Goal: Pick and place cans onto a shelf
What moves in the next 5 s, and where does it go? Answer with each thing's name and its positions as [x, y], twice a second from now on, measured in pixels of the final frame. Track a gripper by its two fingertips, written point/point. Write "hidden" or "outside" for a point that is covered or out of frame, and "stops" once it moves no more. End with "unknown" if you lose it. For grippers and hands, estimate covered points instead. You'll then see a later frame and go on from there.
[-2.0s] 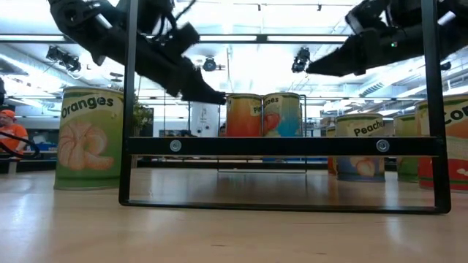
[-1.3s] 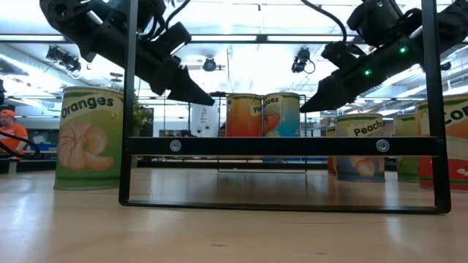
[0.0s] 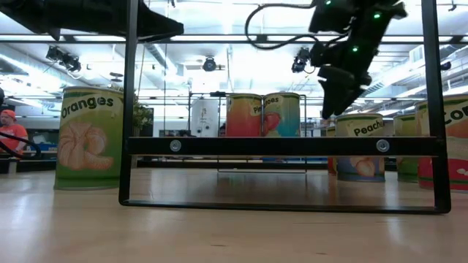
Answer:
orange and yellow pineapple can: [345, 150] [345, 150] [345, 150] [350, 146] [338, 130] [315, 106] [296, 88] [293, 95] [290, 102] [281, 106] [266, 107]
robot's right gripper: [324, 118]/[336, 115] [334, 123]/[343, 121] [333, 134]/[344, 132] [339, 140]/[346, 138] [334, 97]/[341, 99] [320, 52]/[324, 68] [287, 76]/[296, 86] [281, 86]/[292, 96] [264, 65]/[279, 78] [260, 73]/[273, 76] [259, 76]/[275, 77]

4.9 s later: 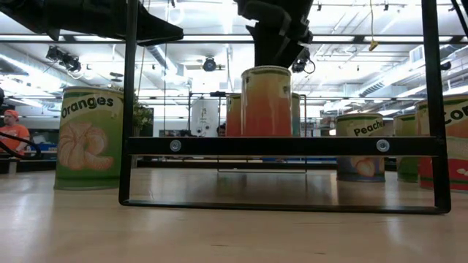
orange and yellow pineapple can: [266, 107] [266, 107] [257, 108] [249, 109] [249, 113] stops
robot's right gripper: [258, 79]/[275, 79] [281, 56]/[286, 60] [283, 87]/[287, 78] [268, 75]/[269, 69] [246, 89]/[249, 72] [260, 64]/[260, 57] [297, 68]/[297, 61] [327, 78]/[332, 79] [340, 107]/[349, 111] [327, 108]/[353, 113] [334, 118]/[361, 122]

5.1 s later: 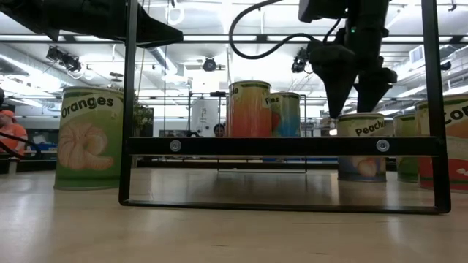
robot's right gripper: [333, 118]/[360, 122] [333, 115]/[361, 123] [343, 113]/[367, 119] [330, 102]/[352, 107] [338, 114]/[361, 116] [344, 109]/[365, 112] [351, 107]/[362, 114] [347, 107]/[357, 115] [345, 106]/[352, 115] [326, 78]/[331, 89] [331, 59]/[322, 81]

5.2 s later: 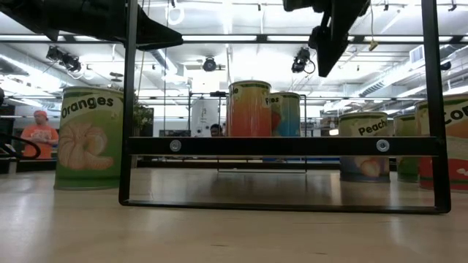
blue and yellow peaches can: [364, 147] [364, 147] [364, 147] [364, 147] [364, 147] [364, 147] [359, 129] [331, 97] [306, 104] [300, 109] [297, 110]
robot's right gripper: [338, 38]/[324, 75] [332, 34]/[322, 72] [348, 86]/[353, 97] [330, 97]/[342, 103] [336, 116]/[347, 119] [361, 133]/[368, 135] [362, 116]/[366, 122] [331, 70]/[332, 84] [319, 90]/[308, 96] [313, 96]/[296, 100] [308, 93]/[291, 93]

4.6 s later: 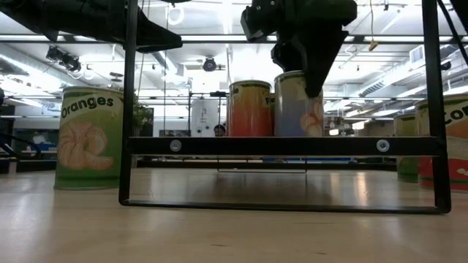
robot's right gripper: [313, 96]/[296, 100] [307, 92]/[290, 93] [307, 93]/[290, 92] [304, 91]/[287, 90] [303, 83]/[288, 80] [317, 75]/[303, 74] [357, 75]/[348, 75] [391, 112]/[397, 114] [393, 84]/[391, 96] [408, 85]/[391, 95] [449, 98]/[403, 107]

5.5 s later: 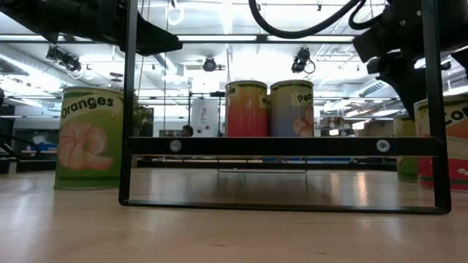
red and orange corn can: [448, 143] [399, 122] [350, 100] [307, 83] [292, 87] [294, 93] [295, 94] [295, 94] [295, 94] [298, 94] [309, 91]
robot's left gripper: [183, 46]/[179, 41] [185, 38]/[181, 31] [184, 39]/[181, 32] [184, 42]/[180, 35] [184, 43]/[180, 37] [184, 43]/[180, 37] [181, 49]/[174, 43] [182, 47]/[174, 40] stops
robot's right gripper: outside/[420, 121] [467, 90]/[422, 102] [357, 35]/[345, 57] [301, 62]/[309, 81] [285, 60]/[296, 83] [268, 47]/[283, 73] [283, 36]/[275, 53] [294, 27]/[287, 40] [251, 39]/[256, 51] [264, 66]/[263, 66] [291, 54]/[274, 60]

